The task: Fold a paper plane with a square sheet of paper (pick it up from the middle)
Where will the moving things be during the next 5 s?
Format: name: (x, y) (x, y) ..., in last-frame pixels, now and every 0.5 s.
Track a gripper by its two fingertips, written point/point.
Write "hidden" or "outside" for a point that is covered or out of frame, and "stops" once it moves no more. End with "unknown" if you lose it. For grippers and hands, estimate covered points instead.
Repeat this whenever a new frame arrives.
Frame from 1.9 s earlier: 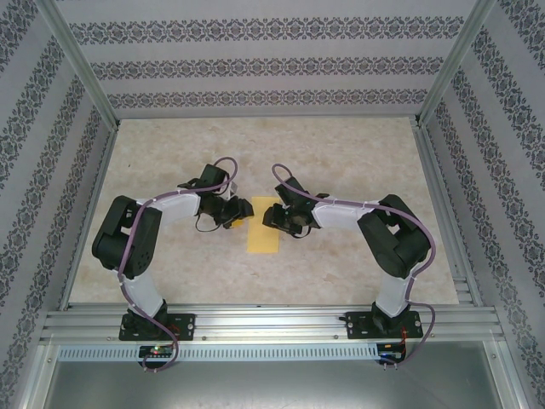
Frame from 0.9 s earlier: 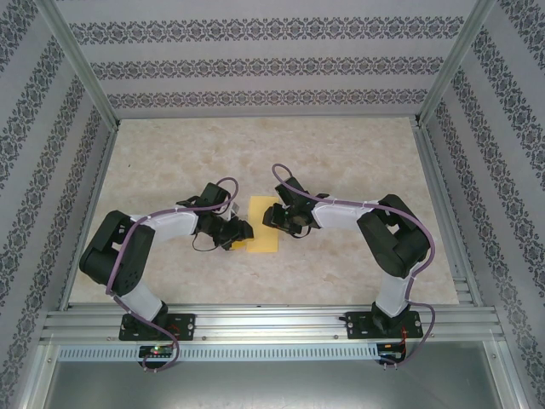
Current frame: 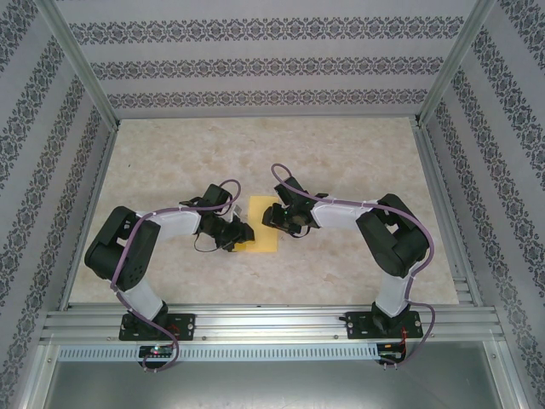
robot's left gripper: (247, 247)/(254, 242) (252, 236)/(259, 231) (255, 229)/(261, 224) (258, 221)/(264, 217) (258, 222)/(264, 217) (258, 223)/(263, 218) (250, 223)/(260, 216) (235, 223)/(246, 217) (240, 229)/(254, 220) (251, 229)/(260, 220) (260, 225)/(261, 223)
robot's right gripper: (266, 223)/(276, 227) (265, 223)/(276, 227) (272, 222)/(288, 228) (246, 251)/(263, 241) (244, 252)/(259, 239) (252, 244)/(256, 241) (257, 239)/(257, 239) (259, 236)/(259, 236) (262, 236)/(262, 236) (257, 241)/(258, 241) (261, 248)/(275, 236)

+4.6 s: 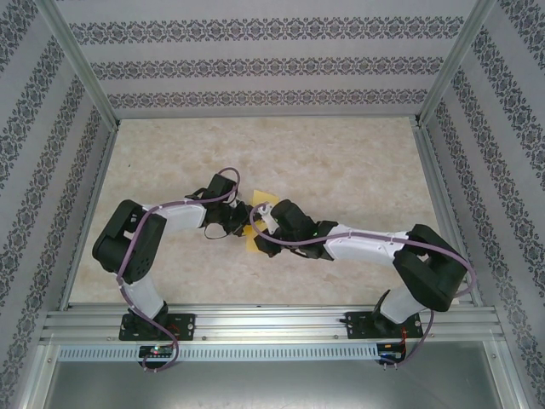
robot's left gripper: (254, 229)/(260, 222) (260, 224)/(262, 222) (262, 223)/(263, 221) (259, 222)/(263, 218) (239, 217)/(250, 211) (240, 225)/(250, 219) (245, 231)/(255, 226) (246, 233)/(256, 228) stops
robot's right gripper: (256, 241)/(258, 239) (259, 251)/(273, 238) (249, 248)/(262, 235) (261, 235)/(261, 235) (264, 231)/(264, 231) (269, 232)/(269, 232) (269, 229)/(270, 229) (272, 226)/(272, 226) stops

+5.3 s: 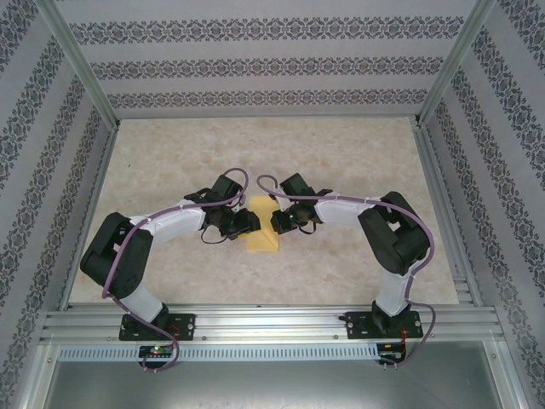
robot's left gripper: (248, 234)/(258, 230) (254, 228)/(258, 226) (264, 223)/(264, 222) (266, 222)/(267, 222) (265, 223)/(266, 222) (263, 228)/(265, 227) stops
robot's right gripper: (274, 227)/(274, 227) (274, 226)/(274, 226) (274, 226)/(274, 226) (274, 226)/(274, 226) (274, 226)/(274, 226) (274, 227)/(274, 227) (271, 225)/(276, 224) (266, 222)/(268, 222) (265, 239)/(266, 239) stops

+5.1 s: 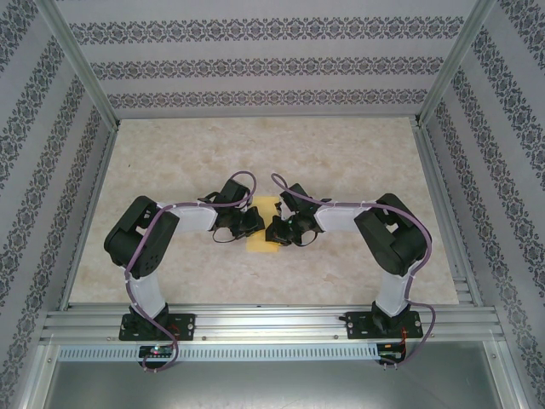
robot's left gripper: (262, 230)/(263, 230) (262, 230)/(263, 230) (262, 230)/(263, 230) (262, 230)/(263, 230) (262, 230)/(263, 230) (262, 230)/(263, 230) (263, 225)/(266, 224) (261, 230)/(263, 229) (259, 228)/(260, 227) (252, 221)/(253, 220) (243, 210)/(246, 208)
robot's right gripper: (266, 242)/(268, 243) (269, 246)/(271, 246) (271, 248)/(273, 249) (273, 251)/(274, 251) (269, 233)/(271, 234) (267, 246)/(268, 246) stops

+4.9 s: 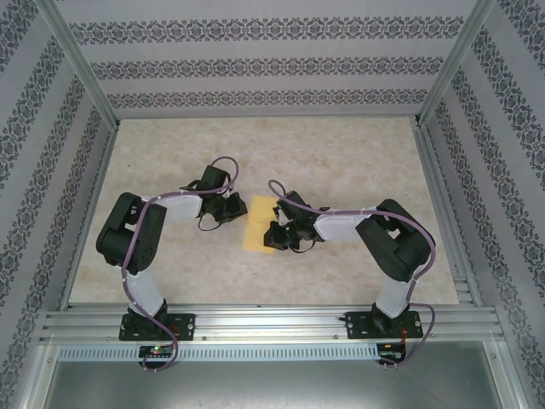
robot's left gripper: (243, 214)/(245, 213) (258, 217)/(260, 216) (261, 231)/(262, 231) (261, 231)/(262, 231) (261, 231)/(262, 231) (261, 231)/(262, 231) (261, 231)/(262, 230) (259, 230)/(261, 229) (255, 220)/(259, 218) (254, 225)/(258, 224) (254, 228)/(257, 227)
robot's right gripper: (265, 247)/(265, 247) (265, 247)/(265, 247) (265, 247)/(265, 247) (262, 244)/(262, 244) (266, 248)/(266, 248) (269, 251)/(269, 251) (269, 253)/(269, 253) (274, 249)/(277, 251) (271, 229)/(280, 233) stops

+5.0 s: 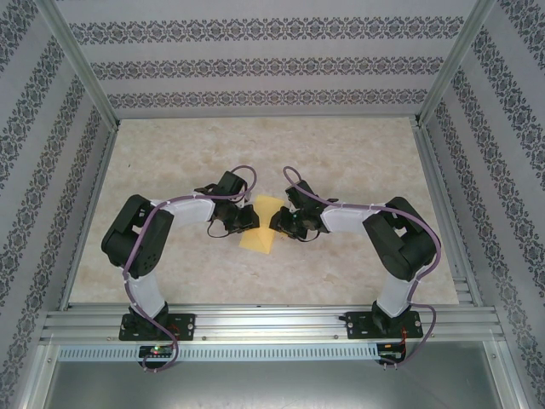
yellow sheet of paper: (262, 224) (261, 223) (260, 223) (259, 222) (263, 221) (301, 208) (312, 218) (282, 236) (266, 240) stops
robot's left gripper: (254, 228)/(257, 227) (254, 229)/(256, 228) (254, 229)/(256, 229) (254, 230)/(256, 229) (254, 224)/(258, 223) (227, 203)/(237, 200) (199, 212)/(212, 206) (191, 215)/(205, 209) (197, 218)/(211, 212) (244, 236)/(253, 234) (258, 242)/(265, 241)
robot's right gripper: (271, 228)/(278, 232) (271, 228)/(276, 231) (269, 226)/(274, 230) (264, 221)/(270, 225) (265, 225)/(265, 225) (295, 199)/(295, 199) (319, 212)/(320, 212) (267, 234)/(272, 233) (243, 233)/(259, 234) (286, 230)/(299, 234) (294, 226)/(301, 229)

